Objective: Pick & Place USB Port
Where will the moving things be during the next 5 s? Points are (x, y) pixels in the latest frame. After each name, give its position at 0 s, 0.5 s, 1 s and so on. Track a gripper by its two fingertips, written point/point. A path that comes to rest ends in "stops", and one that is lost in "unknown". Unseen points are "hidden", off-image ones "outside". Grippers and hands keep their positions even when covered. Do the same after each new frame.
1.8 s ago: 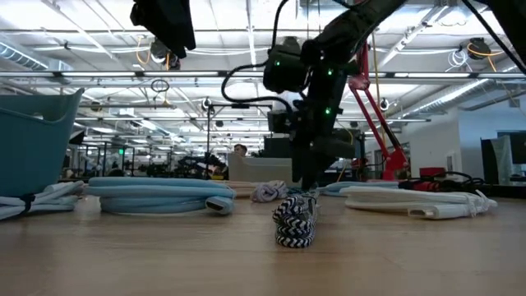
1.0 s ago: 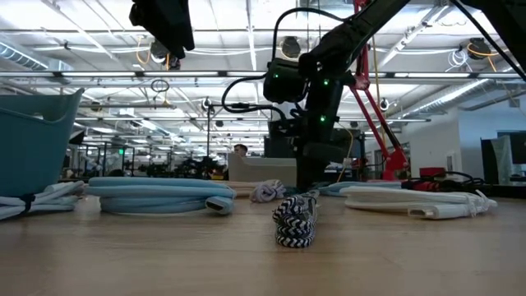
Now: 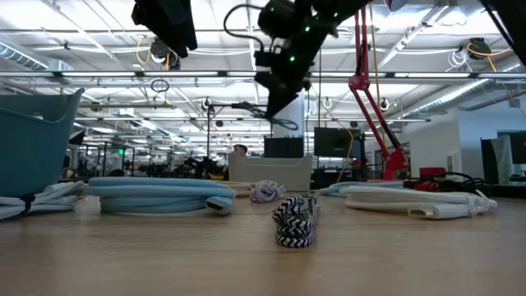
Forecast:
dark teal coiled cable: (265, 116) (266, 157) hidden hidden hidden hidden hidden hidden hidden hidden hidden
light blue coiled cable: (362, 189) (362, 189) (362, 189) (362, 189) (362, 189) (362, 189) (362, 189) (362, 189) (362, 189) (362, 189) (374, 189)
robot's left gripper: (187, 56)/(195, 49) (183, 56)/(192, 48) (181, 57)/(189, 49) (180, 57)/(188, 49) (178, 58)/(187, 49) (176, 58)/(184, 48) (177, 57)/(185, 46) stops
robot's right gripper: (266, 116)/(266, 116) (265, 155)/(265, 155) (263, 146)/(269, 143) (256, 98)/(265, 103) (286, 90)/(295, 97) (357, 126)/(360, 123) (368, 141)/(375, 144) (360, 157)/(365, 159) (366, 181)/(371, 181) (373, 200)/(376, 200) (365, 188)/(366, 188)

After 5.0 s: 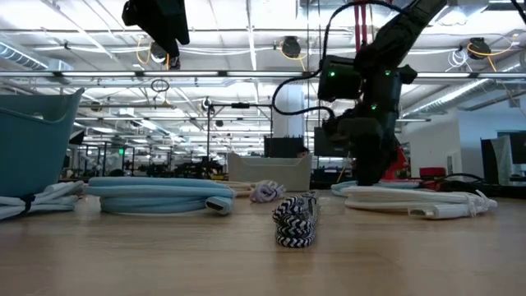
light blue coiled cable: (375, 189) (356, 128) (312, 51) hidden hidden hidden hidden hidden hidden hidden hidden
robot's left gripper: (178, 56)/(187, 44) (181, 56)/(191, 45) (174, 68)/(188, 62) outside outside outside outside outside outside outside outside
robot's right gripper: (366, 184)/(367, 185) (322, 96)/(323, 98) outside outside outside outside outside outside outside outside outside

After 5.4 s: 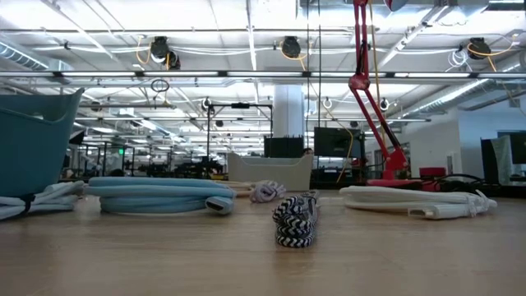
light blue coiled cable: hidden hidden (160, 8) (138, 13) (133, 13) (50, 39) (11, 59) (7, 64) (9, 64) hidden hidden

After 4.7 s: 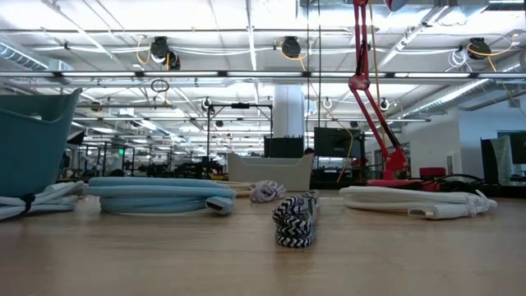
lavender bundled cable: (268, 192) (268, 192) (268, 192) (268, 192) (268, 192) (268, 192) (268, 192) (268, 192) (268, 192) (266, 192) (265, 175)
robot's left gripper: outside outside outside (209, 10)/(209, 10) (210, 45)/(211, 44) (232, 108)/(236, 103) (251, 145)/(262, 133) (258, 165)/(269, 159) (259, 177)/(271, 172) (259, 186)/(271, 182) (262, 188)/(264, 187)
robot's right gripper: outside outside outside outside outside (342, 48)/(354, 64) (373, 74)/(384, 84) (404, 91)/(417, 99) (404, 91)/(418, 99) (404, 91)/(418, 99) (389, 83)/(403, 93)

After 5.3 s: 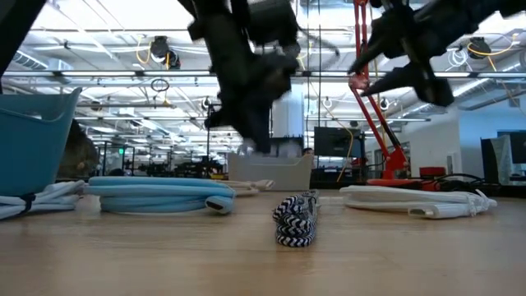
lavender bundled cable: (268, 150) (298, 6) (307, 2) hidden hidden hidden hidden hidden (308, 25) (315, 49) (318, 117)
robot's left gripper: (264, 150)/(265, 150) (299, 9)/(300, 7) outside outside outside outside outside outside outside outside outside
robot's right gripper: (341, 66)/(353, 86) outside/(334, 7) outside/(331, 5) outside outside outside outside (296, 4)/(296, 10) (297, 20)/(299, 25) (306, 52)/(308, 55) (309, 113)/(312, 114)

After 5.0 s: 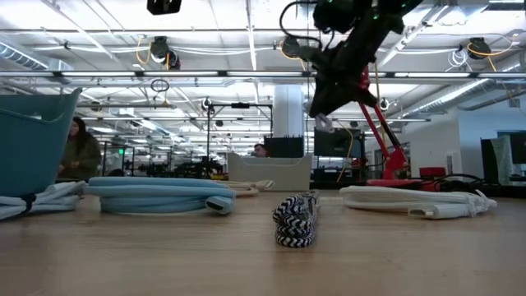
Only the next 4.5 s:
lavender bundled cable: (318, 117) (288, 112) (290, 126) (292, 140) (295, 141) (293, 153) hidden hidden hidden hidden
robot's right gripper: (309, 113)/(312, 114) (282, 110)/(285, 111) (281, 128)/(284, 129) (287, 135)/(290, 136) (292, 139)/(295, 140) (292, 149)/(295, 150) (289, 149)/(300, 150) (270, 130)/(280, 135) (242, 52)/(248, 64) outside

